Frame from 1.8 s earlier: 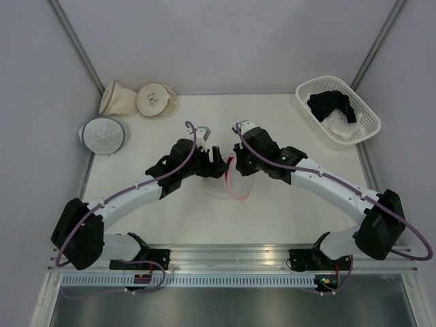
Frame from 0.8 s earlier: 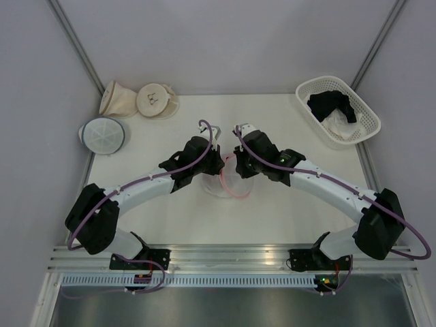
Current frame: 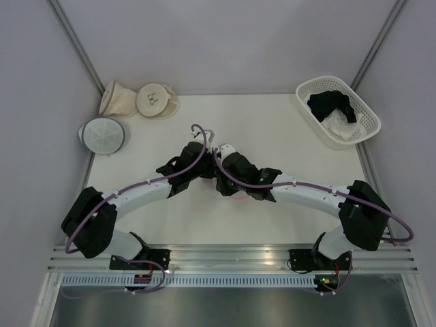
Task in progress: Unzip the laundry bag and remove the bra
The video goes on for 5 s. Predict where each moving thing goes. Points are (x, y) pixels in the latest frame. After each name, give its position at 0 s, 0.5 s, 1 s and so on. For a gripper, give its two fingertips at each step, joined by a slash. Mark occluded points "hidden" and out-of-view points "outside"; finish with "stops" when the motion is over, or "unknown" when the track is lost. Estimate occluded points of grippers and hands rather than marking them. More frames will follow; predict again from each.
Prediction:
white mesh laundry bag with pink trim: (226, 177) (226, 176) (226, 175) (226, 176) (227, 181) (227, 183) (227, 184) (227, 183) (226, 183) (225, 186) (228, 187)
red bra: hidden (224, 175) (224, 174) (223, 176) (219, 183) (218, 186) (217, 187) (217, 188) (217, 187) (218, 184) (233, 153)
robot's left gripper: (221, 167)/(221, 167) (221, 166)/(221, 166) (220, 166)/(220, 166) (215, 173)/(215, 173) (208, 178)/(208, 178) (207, 180)/(207, 180) (207, 182)/(207, 182) (206, 183)/(206, 183) stops
robot's right gripper: (218, 187)/(220, 186) (226, 183)/(227, 182) (230, 181)/(231, 181) (245, 171)/(245, 171) (270, 149)/(279, 149) (231, 164)/(243, 161) (214, 190)/(224, 187) (218, 192)/(227, 189) (220, 193)/(220, 193) (220, 168)/(220, 168) (241, 135)/(241, 135)

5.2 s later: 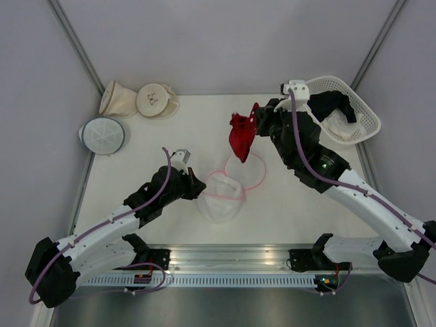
white mesh laundry bag with pink trim: (230, 187) (228, 189) (225, 190) (225, 190) (225, 190) (224, 190) (222, 191) (221, 191) (222, 190) (213, 187) (202, 205)
red bra: (243, 134) (274, 119) hidden (347, 84) (338, 94) stops
robot's left gripper: (205, 185)/(205, 185) (205, 184)/(205, 184) (203, 187)/(203, 187) (203, 187)/(203, 187) (203, 187)/(203, 187) (203, 185)/(203, 185) (201, 189)/(201, 189) (201, 188)/(201, 188) (202, 187)/(202, 187) (201, 181)/(201, 181) (183, 176)/(199, 170)
robot's right gripper: (256, 108)/(256, 108) (287, 70)/(287, 70) (334, 58)/(334, 58) (344, 89)/(344, 89) (340, 83)/(353, 94) (282, 128)/(299, 134) (265, 178)/(277, 183) (253, 183)/(262, 187) (256, 178)/(256, 178) (229, 166)/(229, 166) (216, 200)/(216, 200)

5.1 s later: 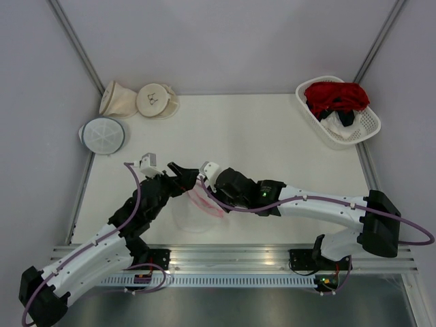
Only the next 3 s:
white mesh laundry bag with pink trim: (200, 207) (200, 213) (201, 219) (229, 202) (251, 172) (253, 164) (254, 168)
robot's left gripper: (181, 176)/(197, 169) (187, 181)/(201, 174) (196, 180)/(196, 180) (181, 175)/(197, 166) (172, 172)/(189, 164) (167, 174)/(184, 165) (177, 177)/(194, 173)
robot's right gripper: (216, 200)/(216, 200) (214, 203)/(214, 203) (214, 203)/(214, 203) (244, 170)/(244, 170) (269, 137)/(269, 137) (234, 177)/(248, 163) (231, 164)/(255, 152)

